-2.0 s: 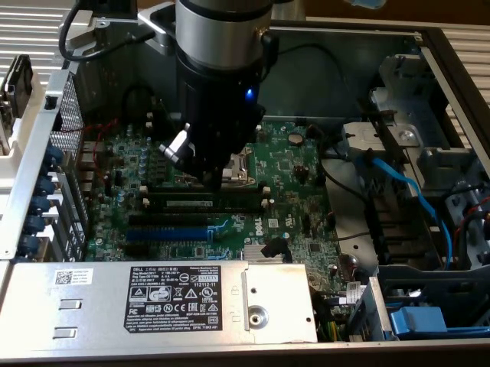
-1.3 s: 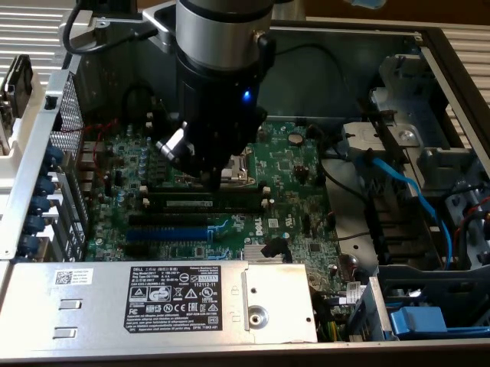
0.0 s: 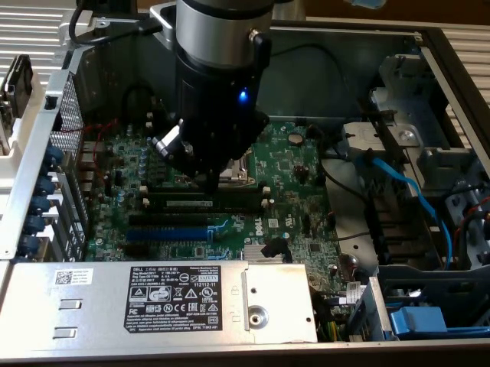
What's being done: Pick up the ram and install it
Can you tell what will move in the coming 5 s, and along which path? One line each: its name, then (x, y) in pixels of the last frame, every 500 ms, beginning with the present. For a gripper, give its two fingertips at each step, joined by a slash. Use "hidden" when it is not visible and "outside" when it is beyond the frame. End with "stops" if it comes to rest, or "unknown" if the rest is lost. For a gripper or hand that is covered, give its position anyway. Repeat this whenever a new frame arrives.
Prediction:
gripper: (206, 188)/(206, 188) (207, 186)/(206, 186) (207, 186)/(207, 187) (207, 188)/(207, 188) (208, 187)/(208, 187) (209, 186)/(208, 186) (210, 186)/(209, 186) (210, 186)/(210, 186) (211, 185)/(211, 185) (214, 185)/(214, 185) (217, 185)/(216, 185)

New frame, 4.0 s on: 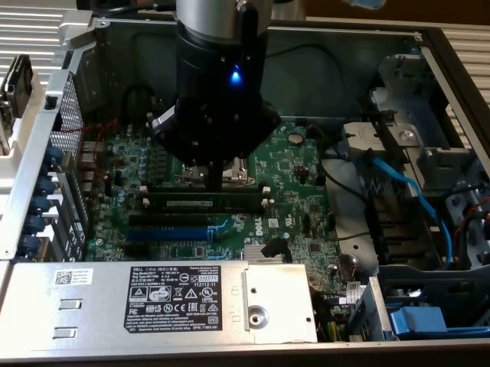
gripper: (211, 185)/(211, 185) (214, 185)/(214, 185) (217, 185)/(216, 185) (218, 185)/(218, 185) (218, 185)/(217, 185) (217, 184)/(217, 184) (217, 182)/(217, 182) (217, 178)/(217, 178) (216, 173)/(216, 173) stops

